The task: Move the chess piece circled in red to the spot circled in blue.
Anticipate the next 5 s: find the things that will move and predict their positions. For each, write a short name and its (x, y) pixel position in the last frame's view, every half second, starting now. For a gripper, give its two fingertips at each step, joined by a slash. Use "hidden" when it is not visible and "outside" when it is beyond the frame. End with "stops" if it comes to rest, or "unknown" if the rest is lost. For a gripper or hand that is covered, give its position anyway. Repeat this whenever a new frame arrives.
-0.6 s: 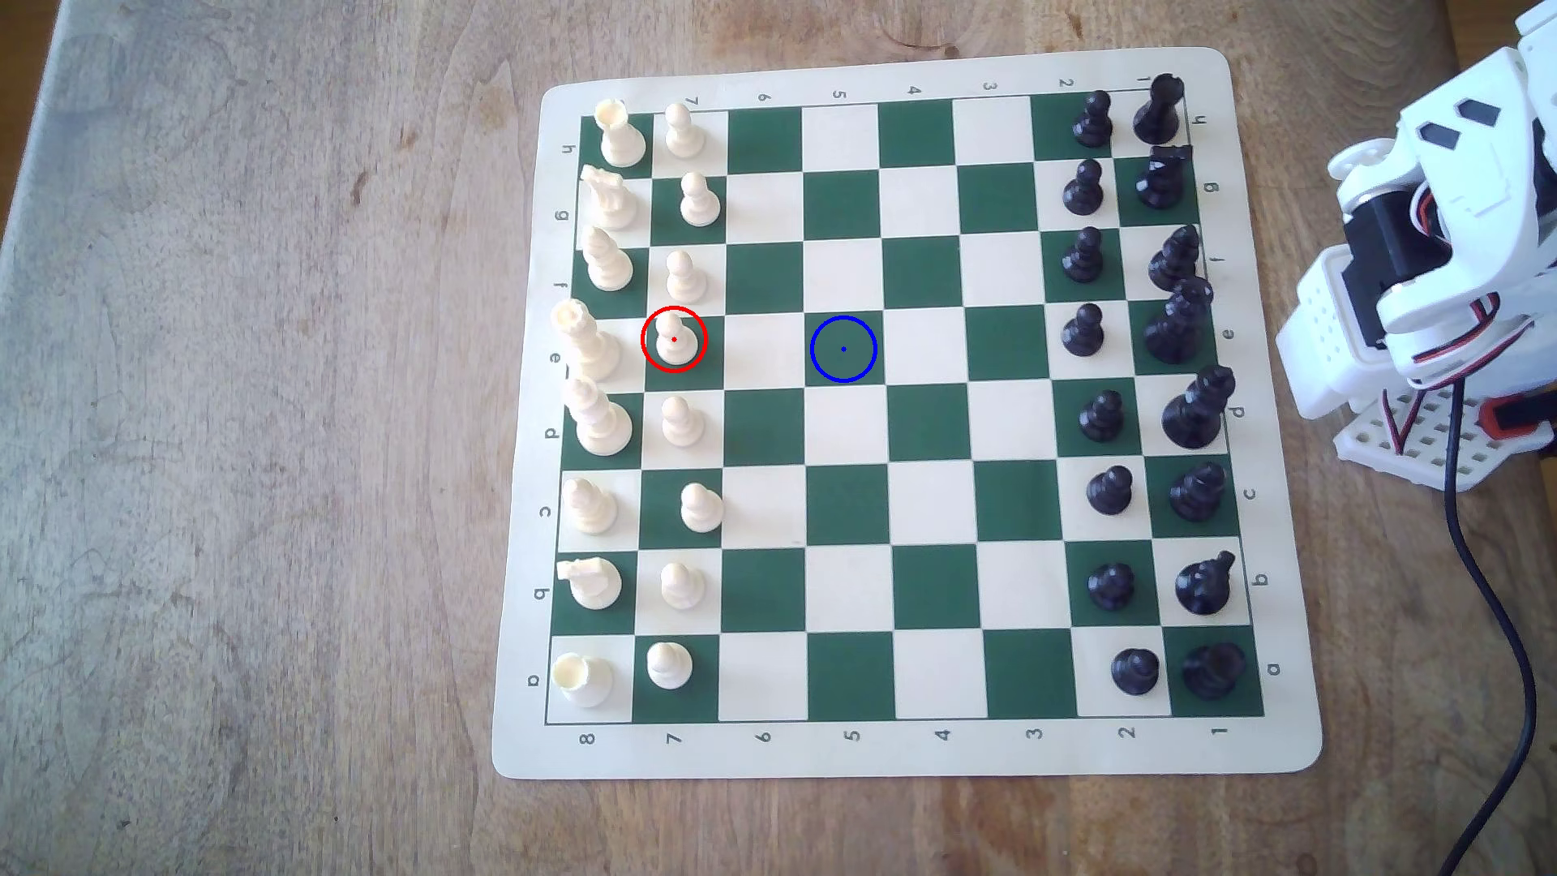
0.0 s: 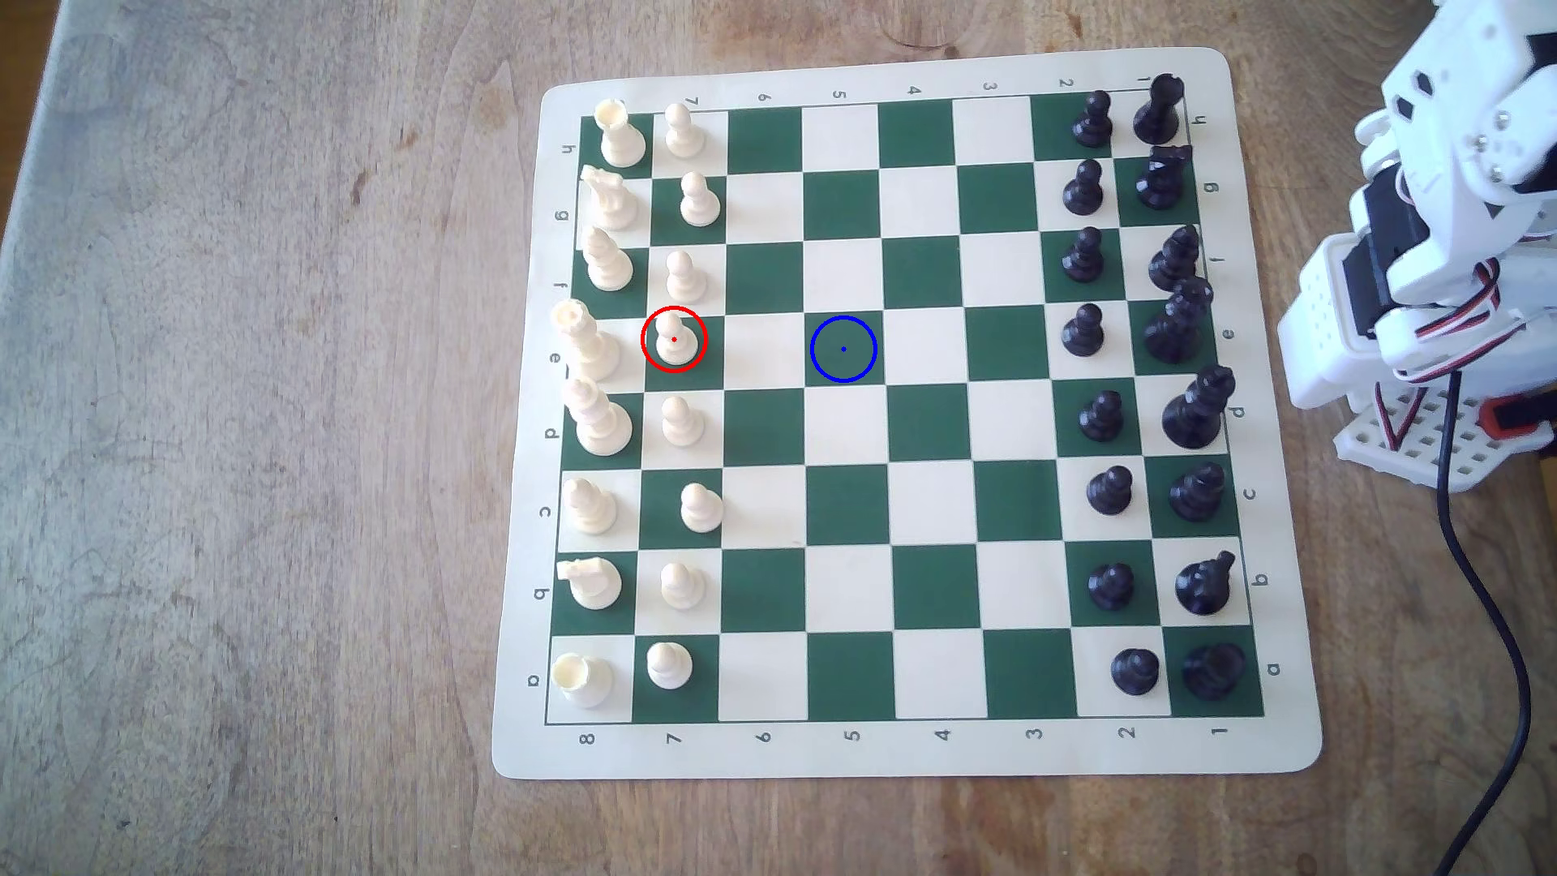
gripper: outside outside (894, 98)/(894, 116) (745, 129)/(742, 156) (691, 244)/(689, 281) (675, 275)/(672, 313) (690, 297)/(687, 333) (680, 315)/(676, 350) (652, 307)/(648, 339) (660, 326)/(656, 355) (658, 325)/(656, 339)

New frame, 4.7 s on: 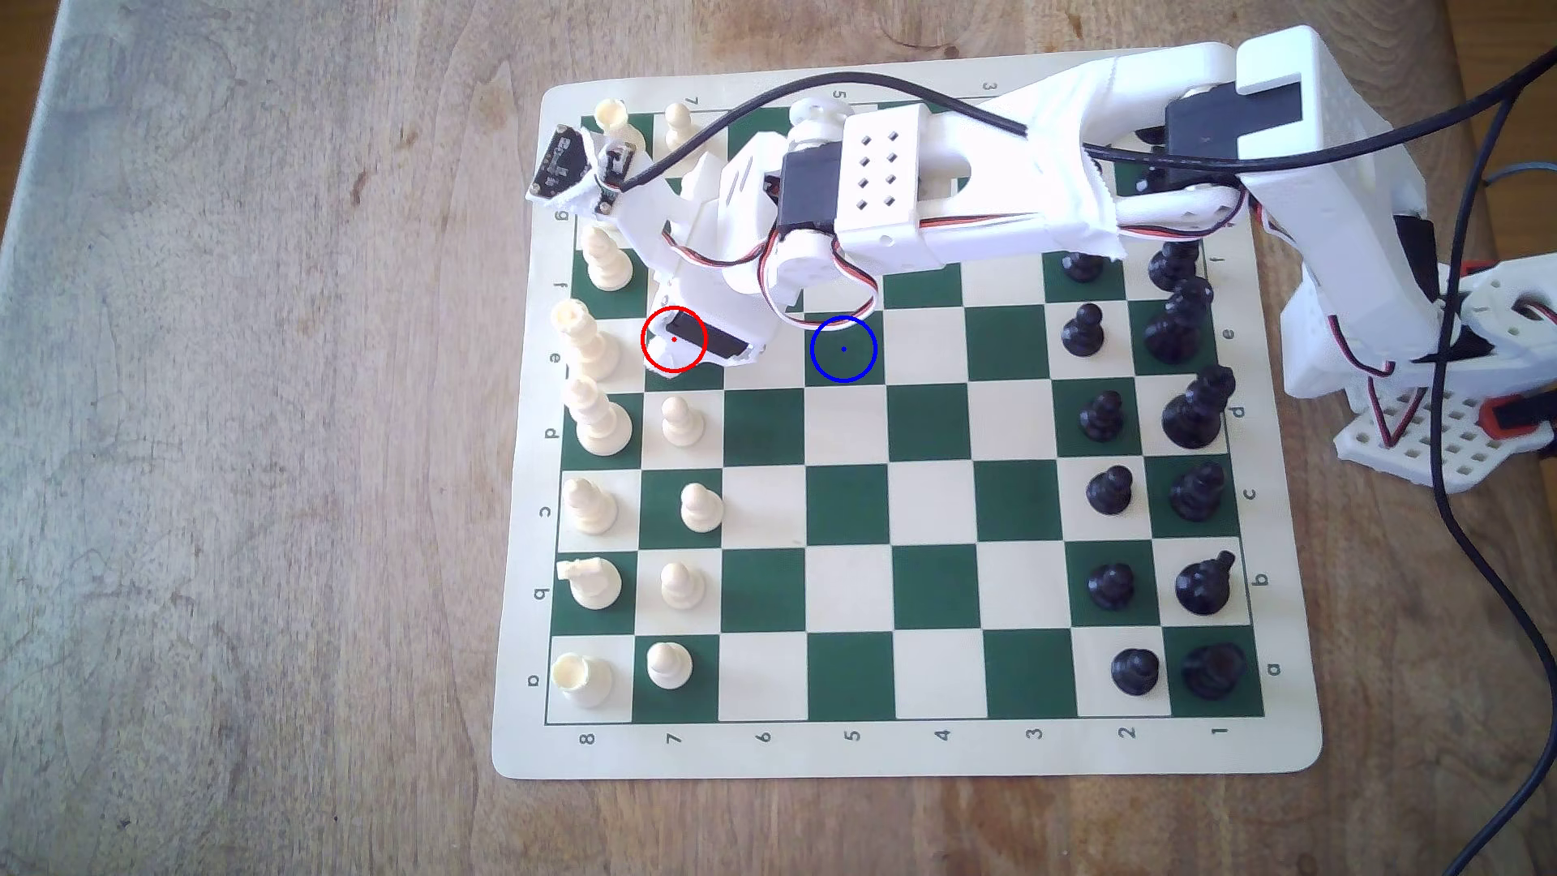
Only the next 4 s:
white pawn: (676, 338) (662, 327) (647, 316) (652, 307) (737, 310) (800, 315) (828, 327) (837, 346) hidden
gripper: (660, 326)/(656, 354) (657, 324)/(656, 332) (653, 324)/(652, 332) (619, 291)/(618, 298) (718, 297)/(717, 305) (793, 310)/(793, 317) (808, 312)/(807, 319) (824, 343)/(824, 350) (815, 344)/(815, 351)

